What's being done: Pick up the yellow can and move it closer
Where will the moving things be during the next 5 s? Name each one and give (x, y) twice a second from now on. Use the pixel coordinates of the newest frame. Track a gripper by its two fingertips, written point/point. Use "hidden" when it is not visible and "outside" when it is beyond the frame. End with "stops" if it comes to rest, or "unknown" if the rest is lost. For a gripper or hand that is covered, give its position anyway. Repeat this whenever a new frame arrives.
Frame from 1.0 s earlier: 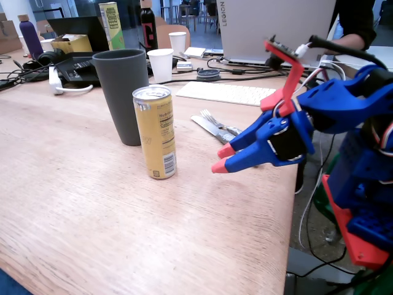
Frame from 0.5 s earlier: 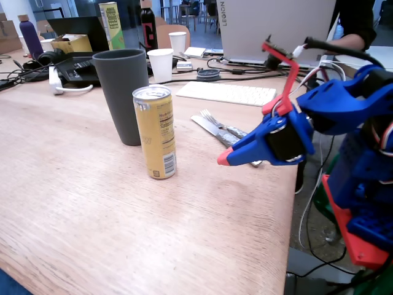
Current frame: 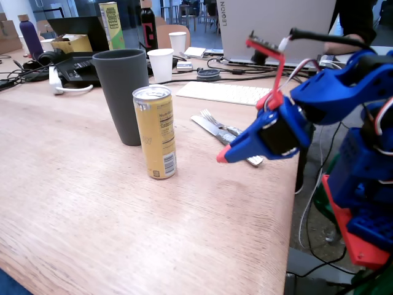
yellow can: (156, 132) (156, 132) (156, 132) (155, 133) (153, 134) (153, 134) (147, 138) (147, 138) (144, 138) stops
blue gripper with red tips: (217, 159)/(219, 155) (220, 195)/(224, 161) (175, 147)/(183, 116) (158, 152)/(168, 119) (141, 156)/(154, 123) (139, 158)/(152, 121) (131, 168)/(146, 127) (126, 166)/(142, 126) (119, 153)/(138, 124) (115, 146)/(136, 124) (115, 146)/(136, 124)

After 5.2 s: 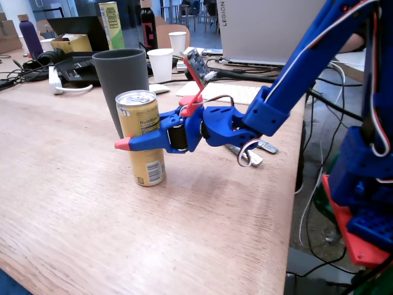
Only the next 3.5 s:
yellow can: (142, 138) (162, 119) (175, 87) (196, 88) (220, 124) (226, 142) (230, 151) (234, 155)
blue gripper with red tips: (115, 146)/(136, 124) (133, 125)/(154, 103) (142, 91)/(164, 70) (165, 93)/(183, 73) (192, 134)/(205, 111) (199, 154)/(210, 130) (203, 162)/(214, 138) (205, 163)/(216, 139)

